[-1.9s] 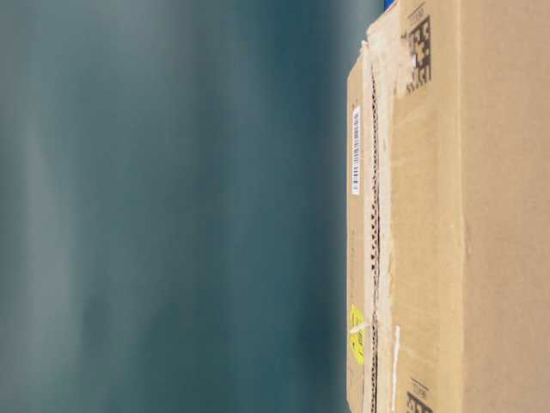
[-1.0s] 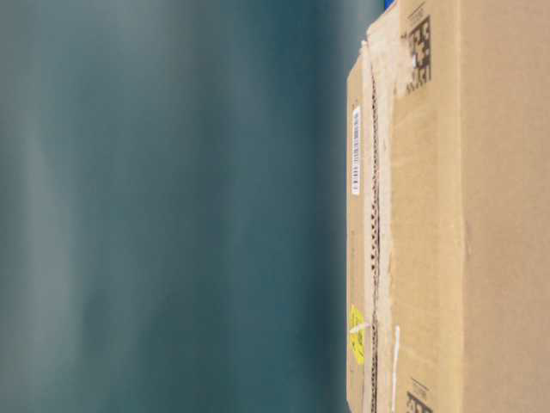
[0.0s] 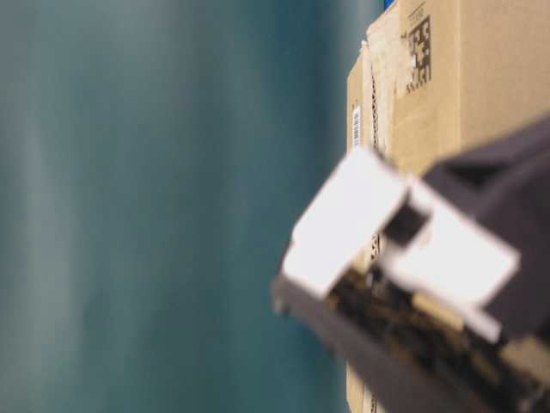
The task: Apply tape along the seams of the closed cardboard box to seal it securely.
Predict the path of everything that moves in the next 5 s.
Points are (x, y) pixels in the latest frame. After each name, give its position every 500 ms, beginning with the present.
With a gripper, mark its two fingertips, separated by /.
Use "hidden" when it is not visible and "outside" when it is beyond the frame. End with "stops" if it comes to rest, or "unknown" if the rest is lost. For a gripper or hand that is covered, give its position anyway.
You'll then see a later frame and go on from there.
brown tape strip: hidden hidden hidden (468, 176) (348, 176) (294, 185) (339, 211) (369, 238) (370, 241) (370, 240) (372, 244)
left gripper: outside outside outside (345, 202)/(357, 213) (250, 207)/(262, 215) (219, 213)/(229, 218) (271, 231)/(279, 236) (312, 253)/(321, 259) (321, 253)/(329, 259) (322, 251)/(329, 257) (330, 257)/(338, 263)
right gripper: outside outside outside outside outside outside outside outside (192, 123)/(185, 121) (264, 220)/(256, 218) (352, 231)/(337, 227)

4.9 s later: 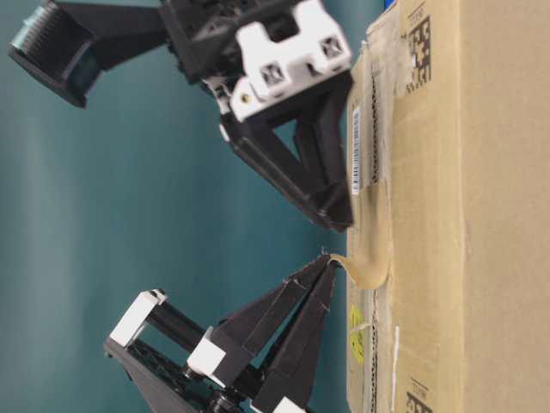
brown tape strip: (370, 243) (376, 249) (380, 253) (380, 253) (378, 254) (376, 255) (375, 256) (375, 256) (376, 256) (382, 256) (385, 256)
left gripper: (327, 255)/(335, 261) (340, 264)/(347, 270) (340, 265)/(357, 284) (328, 257)/(367, 305) (314, 257)/(365, 319) (283, 264)/(336, 319) (262, 265)/(312, 309) (283, 250)/(306, 268) (358, 241)/(372, 248) (371, 274)/(383, 279) (376, 308)/(388, 313)
right gripper: (345, 229)/(332, 225) (371, 236)/(355, 233) (387, 240)/(369, 237) (387, 240)/(369, 237) (377, 228)/(360, 226) (351, 199)/(337, 196) (329, 185)/(317, 183) (318, 231)/(309, 229) (346, 251)/(338, 250) (369, 234)/(361, 233) (374, 209)/(366, 207)

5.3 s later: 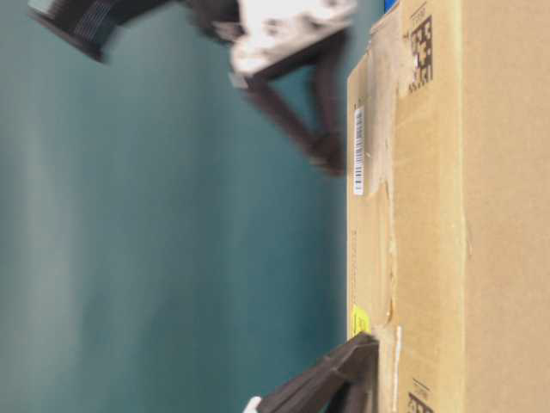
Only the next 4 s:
brown tape strip: (379, 256) (377, 256) (386, 256) (396, 256) (395, 256) (381, 256) stops
left gripper: (363, 334)/(376, 341) (356, 263)/(369, 269) (374, 272)/(389, 278) (393, 290)/(408, 296) (381, 314)/(396, 320) (281, 372)/(292, 377) outside outside outside
right gripper: (339, 174)/(332, 171) (333, 242)/(325, 241) (366, 247)/(358, 245) (398, 241)/(391, 239) (388, 192)/(380, 190) (251, 84)/(242, 83) outside outside outside

